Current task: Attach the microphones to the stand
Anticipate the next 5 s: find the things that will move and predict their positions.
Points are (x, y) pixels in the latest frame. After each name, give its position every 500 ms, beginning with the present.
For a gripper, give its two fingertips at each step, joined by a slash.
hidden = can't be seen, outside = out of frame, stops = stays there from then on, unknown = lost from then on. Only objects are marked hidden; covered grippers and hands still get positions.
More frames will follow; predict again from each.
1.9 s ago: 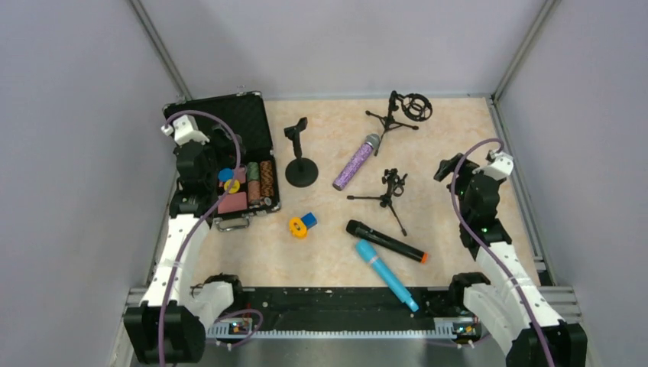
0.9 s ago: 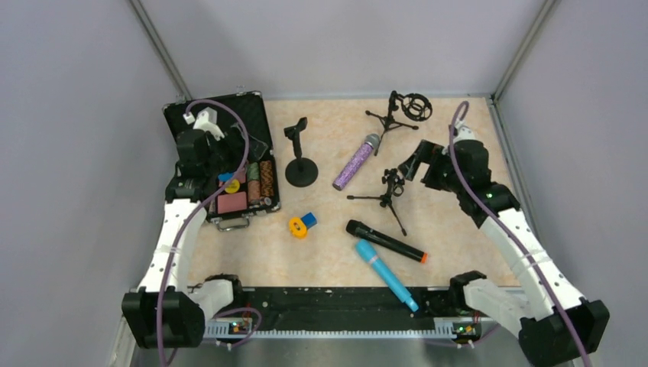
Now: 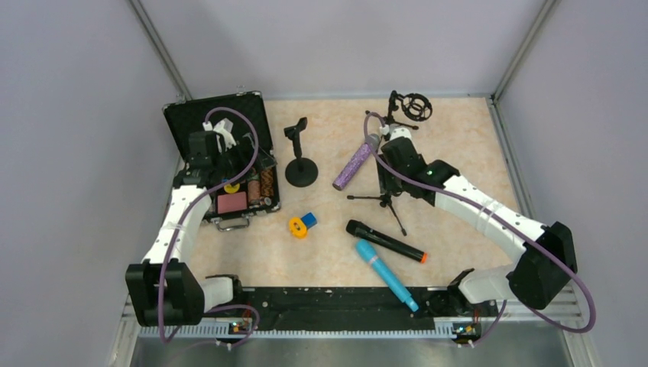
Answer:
robot's left gripper: (254, 173)/(275, 162) (254, 173)/(275, 162) (254, 173)/(274, 162) (253, 172)/(274, 161) (253, 172)/(274, 161) (255, 169)/(275, 159) (258, 162)/(277, 155) (257, 158)/(276, 155) (251, 155)/(272, 154) stops
robot's right gripper: (383, 183)/(398, 180) (375, 186)/(386, 181) (374, 186)/(400, 175) (392, 192)/(419, 184) (404, 184)/(431, 181) (397, 185)/(423, 182) (390, 200)/(415, 195) (377, 219)/(399, 211) (365, 231)/(385, 221) (361, 223)/(382, 213) (369, 205)/(389, 195)

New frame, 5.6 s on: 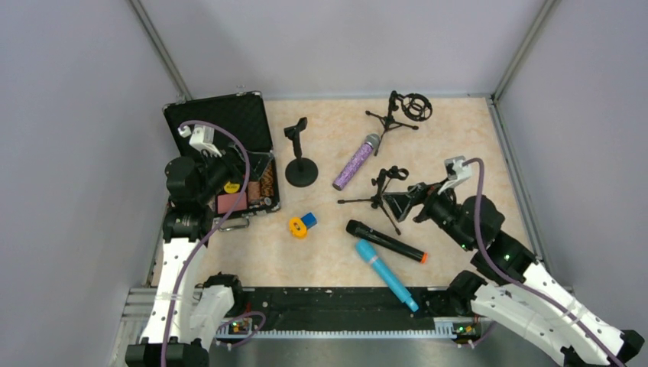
blue microphone: (386, 275) (386, 275) (386, 275) (386, 275) (383, 275) (375, 274) (354, 249) (352, 207) (362, 176) (353, 175) (349, 175)
robot's left gripper: (250, 154)/(271, 153) (250, 154)/(271, 153) (250, 155)/(271, 153) (251, 155)/(271, 153) (251, 155)/(271, 153) (251, 155)/(271, 153) (251, 154)/(271, 153) (255, 154)/(274, 155) (298, 165)/(309, 175) (341, 185)/(350, 196) (355, 196)/(358, 201)
robot's right gripper: (383, 193)/(407, 186) (364, 223)/(388, 216) (361, 248)/(379, 240) (365, 264)/(378, 255) (360, 267)/(370, 259) (355, 266)/(364, 258) (333, 245)/(342, 237) (337, 193)/(348, 185) (353, 158)/(363, 154) (344, 157)/(352, 154) (341, 156)/(347, 153)

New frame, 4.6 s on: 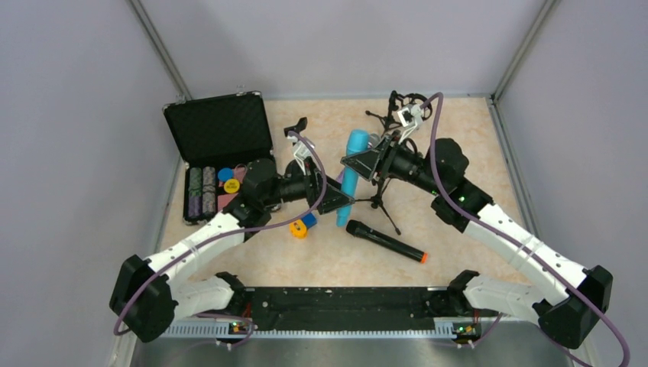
blue microphone: (350, 176) (349, 176) (346, 177) (342, 179) (341, 178) (351, 172) (376, 161) (396, 149) (417, 136) (424, 132) (419, 133)
robot's left gripper: (346, 188)/(354, 199) (355, 197)/(358, 202) (349, 198)/(352, 202) (348, 198)/(352, 202) (348, 199)/(352, 204) (345, 195)/(354, 205) (334, 194)/(347, 201) (335, 199)/(349, 205) (339, 204)/(353, 210) stops
robot's right gripper: (343, 158)/(350, 154) (340, 156)/(346, 153) (334, 162)/(348, 156) (330, 167)/(342, 161) (329, 168)/(331, 166) (337, 163)/(342, 160) (365, 152)/(373, 148) (386, 138)/(396, 136) (411, 125)/(423, 125) (419, 120)/(431, 122) (412, 120)/(424, 122)

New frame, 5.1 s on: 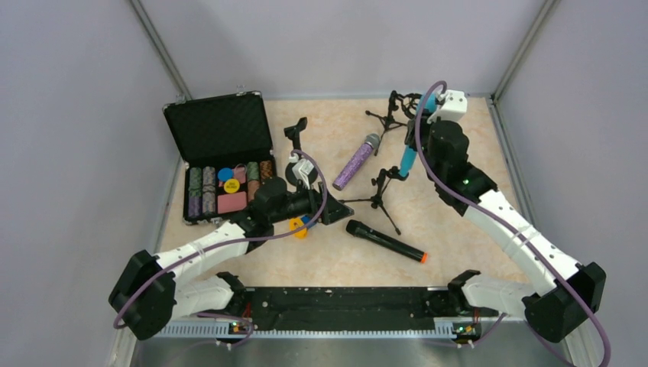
blue microphone: (418, 134) (418, 140) (419, 147) (420, 151) stops
robot's left gripper: (340, 206)/(353, 211) (340, 206)/(353, 210) (339, 202)/(353, 206) (339, 199)/(353, 204) (339, 199)/(353, 203) (339, 198)/(353, 202) (341, 196)/(354, 200) (344, 190)/(359, 197) (358, 174)/(371, 189) (373, 168)/(384, 187) (380, 169)/(392, 187)
robot's right gripper: (412, 121)/(424, 123) (412, 128)/(423, 129) (410, 139)/(421, 137) (410, 142)/(421, 140) (411, 145)/(422, 142) (409, 145)/(420, 142) (409, 145)/(420, 143) (395, 178)/(425, 173) (397, 189)/(425, 185) (391, 202)/(416, 200) (391, 204)/(416, 204)

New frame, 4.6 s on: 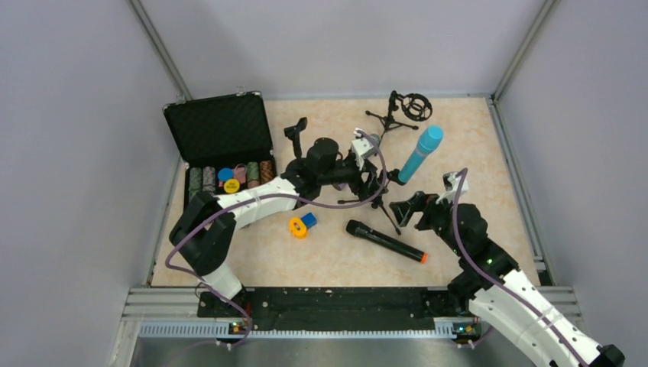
blue microphone: (420, 154) (420, 154) (420, 149) (419, 144) (417, 136) (414, 126) (412, 104) (415, 73) (414, 55) (388, 39) (345, 5)
black tripod stand with clip: (380, 195) (380, 195) (380, 194) (381, 193) (381, 192) (382, 190) (388, 185) (396, 173) (408, 155) (390, 143) (366, 103)
purple glitter microphone: (356, 161) (356, 161) (356, 161) (356, 161) (356, 161) (356, 161) (356, 161) (356, 161) (356, 161) (354, 160) (344, 155)
robot's left gripper: (377, 170)/(388, 190) (382, 168)/(394, 186) (391, 165)/(402, 184) (394, 164)/(403, 180) (395, 169)/(400, 179) (392, 166)/(398, 176) (398, 145)/(405, 155) (405, 123)/(412, 132) (411, 101)/(418, 111) (386, 96)/(394, 102) (353, 52)/(362, 57)
robot's right gripper: (391, 203)/(416, 202) (391, 205)/(416, 204) (388, 207)/(412, 207) (386, 208)/(411, 208) (385, 207)/(409, 206) (381, 201)/(405, 196) (374, 194)/(398, 187) (380, 189)/(403, 185) (386, 189)/(413, 184) (388, 193)/(414, 189) (383, 199)/(409, 195)

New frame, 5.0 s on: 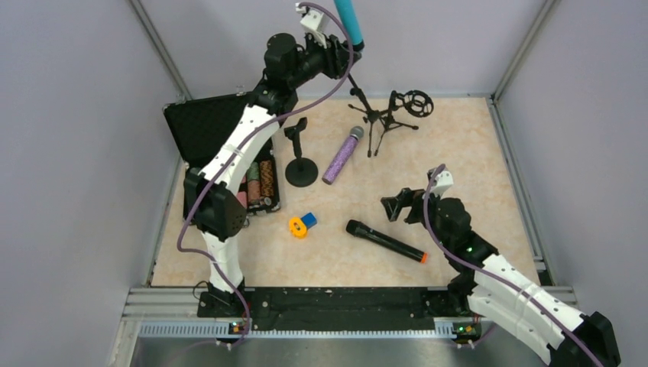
blue microphone: (342, 3) (325, 1) (315, 3) (317, 12) (318, 21) (321, 35) (324, 51) stops
black tripod stand with clip: (364, 100) (333, 87) (313, 83) (312, 92) (311, 101) (311, 109) stops
robot's left gripper: (350, 48)/(359, 53) (317, 25)/(328, 29) (307, 43)/(318, 48) (307, 61)/(317, 66) (306, 59)/(319, 65) (301, 57)/(322, 66) (298, 74)/(320, 83) (284, 84)/(310, 94) (279, 117)/(306, 126) (287, 133)/(311, 139) (283, 148)/(307, 153)
robot's right gripper: (383, 198)/(408, 195) (381, 199)/(406, 196) (378, 201)/(403, 198) (378, 202)/(403, 198) (377, 204)/(402, 200) (377, 204)/(402, 200) (376, 204)/(401, 201) (374, 204)/(399, 200) (374, 209)/(399, 205) (365, 181)/(389, 177) (370, 112)/(397, 111)

